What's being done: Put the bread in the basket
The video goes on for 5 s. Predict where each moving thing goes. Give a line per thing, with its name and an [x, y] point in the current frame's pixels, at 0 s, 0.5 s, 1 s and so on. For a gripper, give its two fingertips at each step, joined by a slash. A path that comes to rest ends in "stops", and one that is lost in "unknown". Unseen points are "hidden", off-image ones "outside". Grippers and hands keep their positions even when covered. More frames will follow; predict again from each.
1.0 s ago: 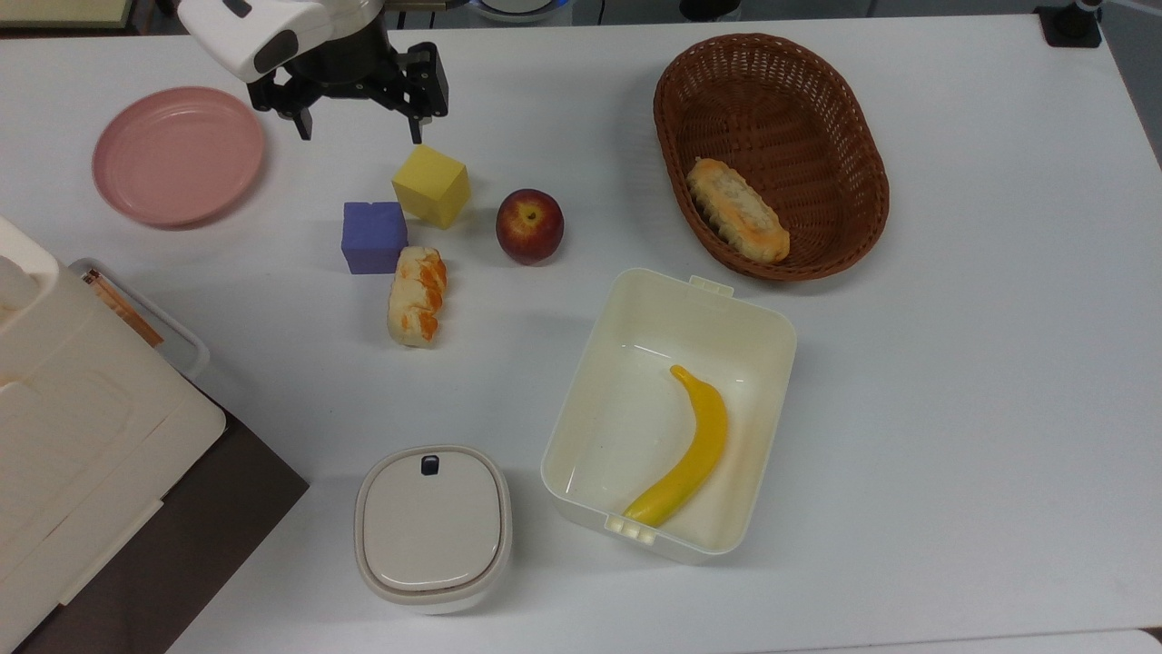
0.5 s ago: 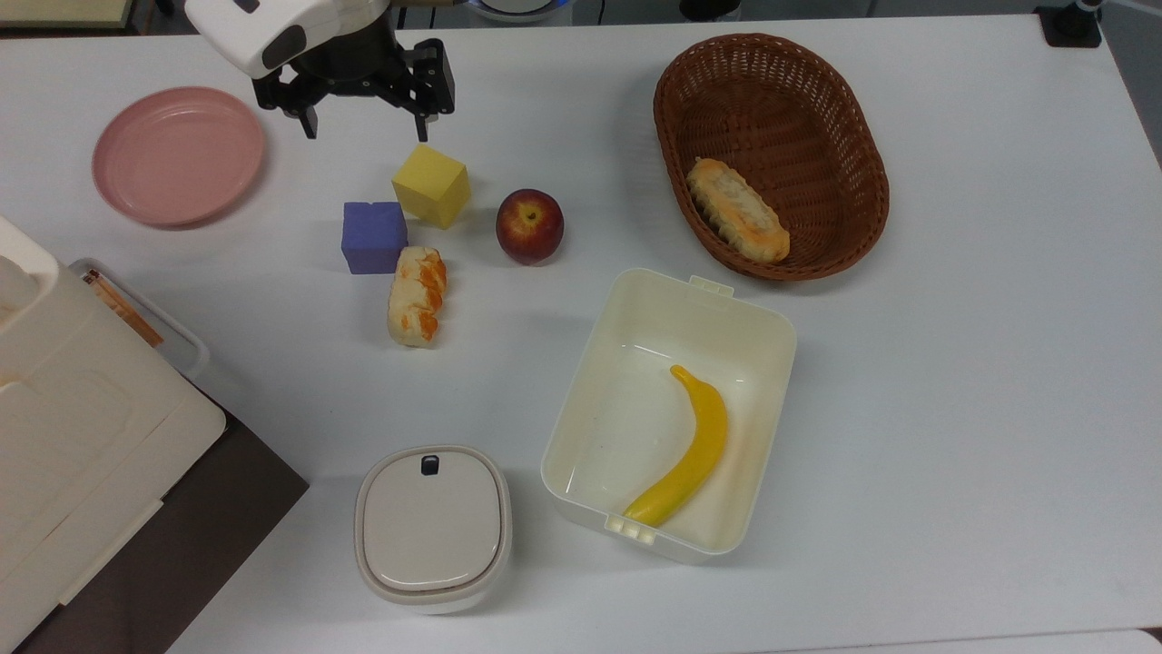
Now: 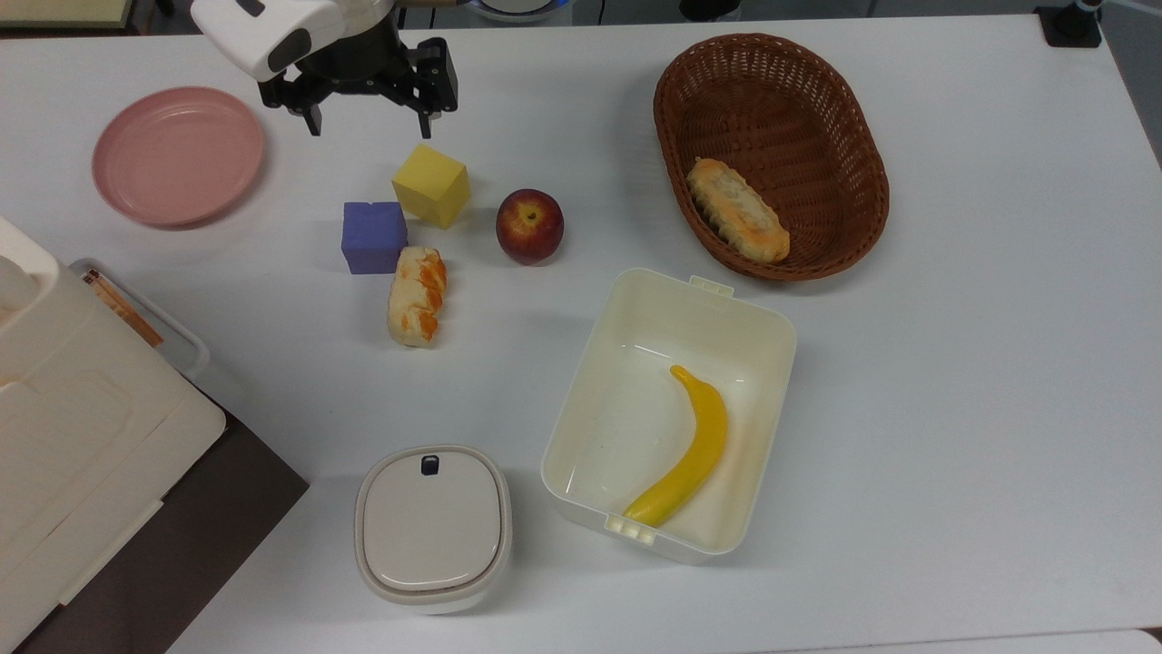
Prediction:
golden glazed bread roll: [418, 296] [418, 296] [418, 296] [418, 296] [418, 296] [420, 291] [462, 256] [574, 197] [694, 161] [742, 147] [813, 154]
gripper: [321, 127]/[421, 129] [316, 161]/[409, 164] [321, 227]/[407, 236] [346, 269]/[426, 282] [378, 281]/[446, 293] [414, 289]/[424, 291] [446, 242]/[455, 244] [566, 179]/[575, 179] [694, 146]/[703, 145] [738, 126]/[773, 123] [672, 134]/[760, 134]

